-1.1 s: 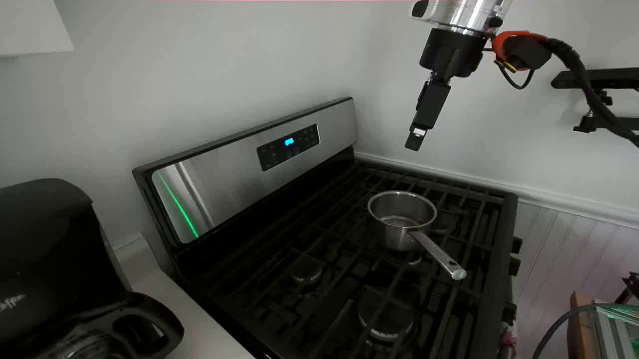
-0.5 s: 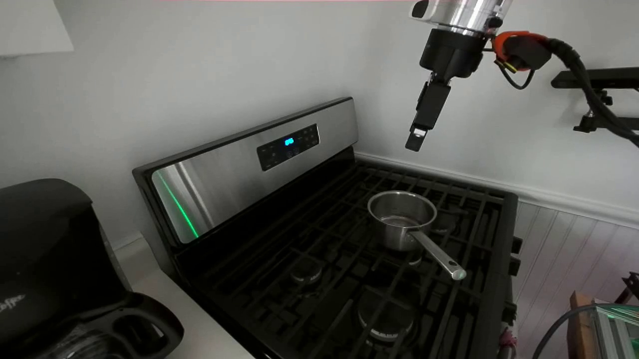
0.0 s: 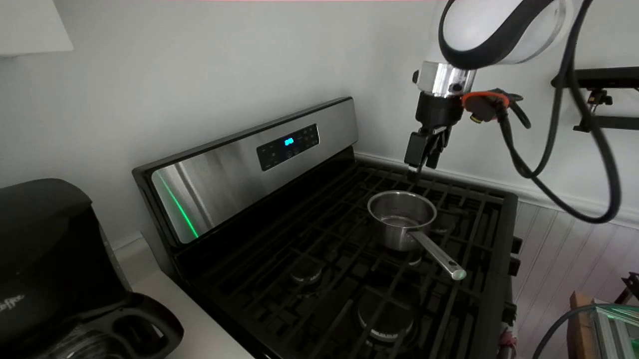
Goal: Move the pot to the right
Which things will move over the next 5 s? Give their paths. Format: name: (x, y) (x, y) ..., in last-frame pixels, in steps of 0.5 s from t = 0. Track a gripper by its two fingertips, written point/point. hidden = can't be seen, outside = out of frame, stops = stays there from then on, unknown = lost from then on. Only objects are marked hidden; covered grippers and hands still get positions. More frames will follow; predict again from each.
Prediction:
stainless steel saucepan: (407, 224) (407, 224) (407, 224) (408, 224) (412, 221) (420, 214) (427, 208) (430, 206) (434, 204) (439, 202) (441, 200)
gripper: (430, 167)/(414, 180) (439, 186)/(416, 197) (439, 204)/(415, 210) (431, 214)/(419, 216) (431, 211)/(429, 211) (446, 207)/(443, 207) (456, 205)/(453, 205) (462, 203)/(460, 202) (463, 202)/(461, 202) (469, 200)/(466, 200) (470, 199)/(467, 198)

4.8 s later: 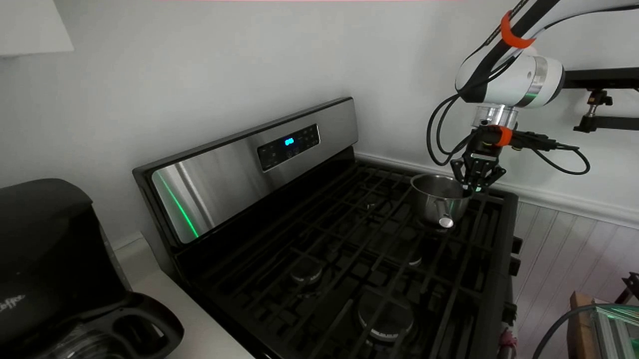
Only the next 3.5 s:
gripper: (470, 199)/(467, 199) (472, 197)/(470, 196) (475, 195)/(472, 195) (476, 196)/(473, 196) (481, 197)/(474, 196) (491, 194)/(466, 191) (491, 166)/(457, 164) (483, 129)/(448, 130)

